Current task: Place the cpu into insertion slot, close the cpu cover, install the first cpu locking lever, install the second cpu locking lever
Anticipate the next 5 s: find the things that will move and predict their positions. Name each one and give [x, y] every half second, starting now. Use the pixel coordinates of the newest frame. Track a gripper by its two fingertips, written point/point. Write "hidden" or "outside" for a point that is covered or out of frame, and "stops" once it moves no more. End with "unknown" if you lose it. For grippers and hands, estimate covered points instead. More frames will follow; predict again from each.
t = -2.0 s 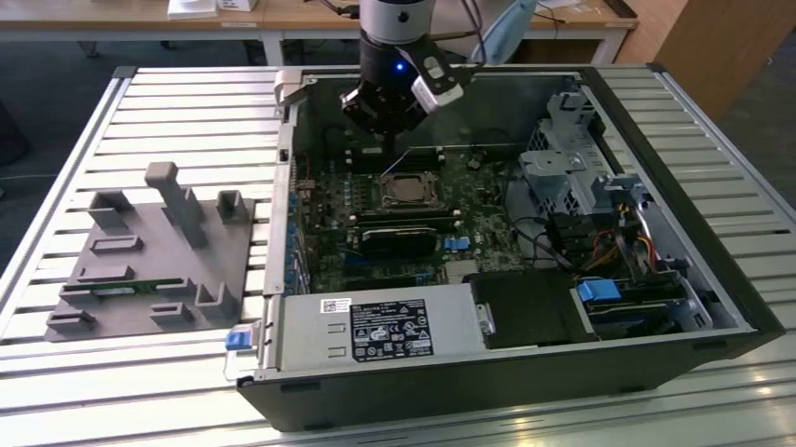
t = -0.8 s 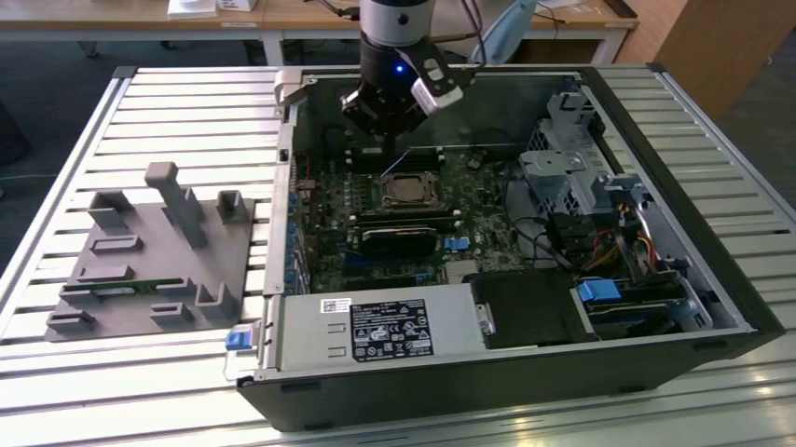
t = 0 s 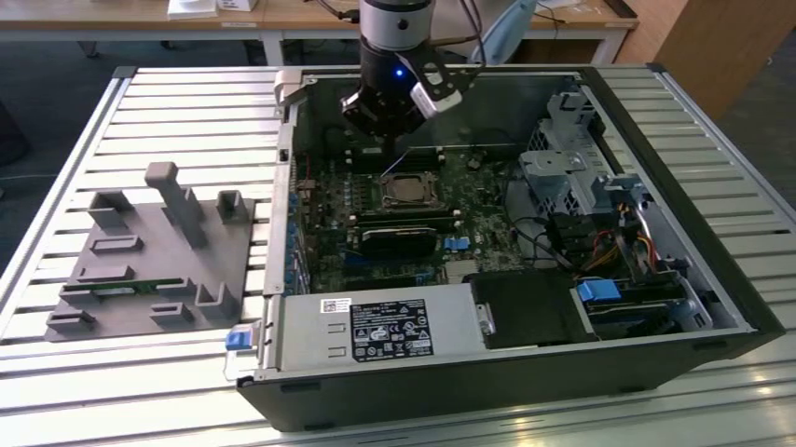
gripper: [387, 160]/[387, 160] [389, 161]/[388, 162] [394, 162]/[393, 162] [396, 161]/[395, 161] [397, 161]/[397, 161] [400, 162]/[400, 162] [403, 163]/[403, 163] [406, 165]/[405, 165] [408, 167]/[408, 167] stops

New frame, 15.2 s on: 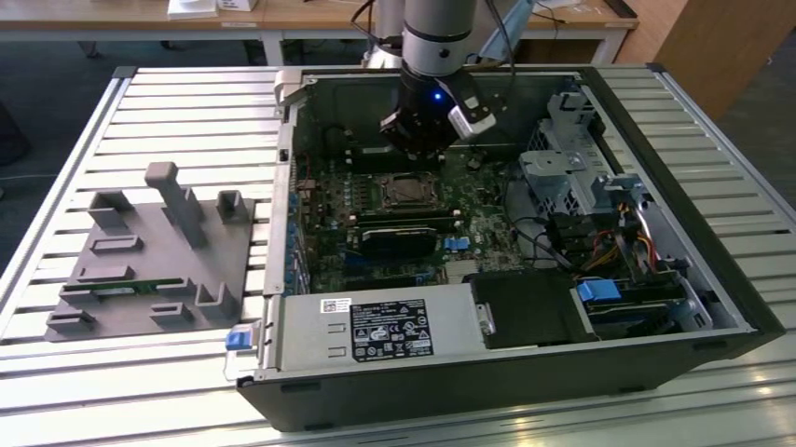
metal cpu locking lever: [430, 190] [429, 190] [428, 190] [426, 190] [424, 190] [422, 191] [420, 192] [417, 194] [415, 196] stops
gripper: [418, 175]/[417, 175] [418, 179]/[418, 179] [419, 184]/[419, 184] [420, 187]/[420, 187] [421, 185]/[420, 185] [421, 180]/[421, 180] [422, 185]/[422, 185] [424, 192]/[424, 192] [423, 196]/[423, 196] [424, 202]/[424, 202] [420, 205]/[420, 205]

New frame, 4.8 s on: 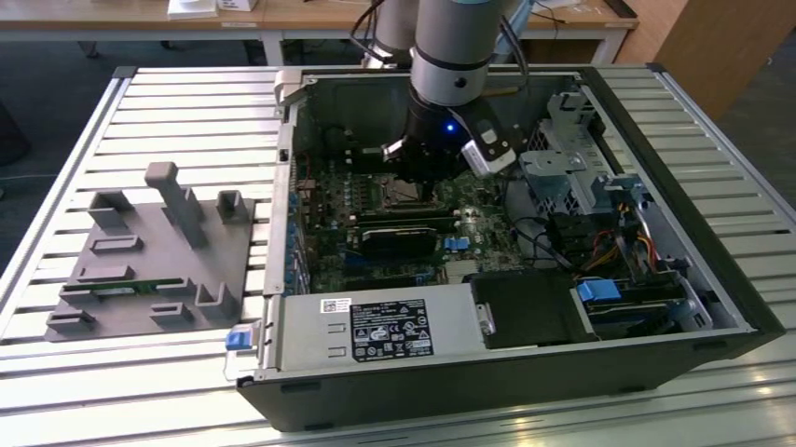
gripper: [423, 204]/[423, 204] [412, 205]/[411, 205] [400, 207]/[400, 207] [399, 209]/[399, 209] [399, 208]/[399, 208] [396, 208]/[395, 208] [394, 212]/[393, 212] [393, 214]/[393, 214] [393, 213]/[393, 213] [393, 217]/[392, 217] [385, 217]/[385, 217]

